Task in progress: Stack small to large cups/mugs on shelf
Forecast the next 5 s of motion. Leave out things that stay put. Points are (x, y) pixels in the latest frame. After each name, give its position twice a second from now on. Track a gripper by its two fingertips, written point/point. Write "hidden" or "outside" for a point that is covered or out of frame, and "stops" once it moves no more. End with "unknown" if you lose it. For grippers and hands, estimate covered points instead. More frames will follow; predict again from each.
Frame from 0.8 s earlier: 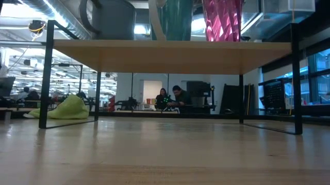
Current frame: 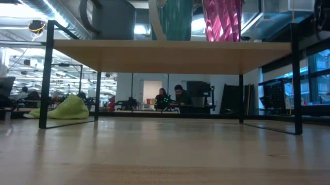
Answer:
left gripper: outside outside outside outside (48, 4)/(1, 22) (72, 24)/(53, 49) (78, 45)/(64, 59) stops
right gripper: outside outside outside outside outside (304, 18)/(311, 34) (288, 22)/(296, 47) (288, 18)/(293, 47) stops

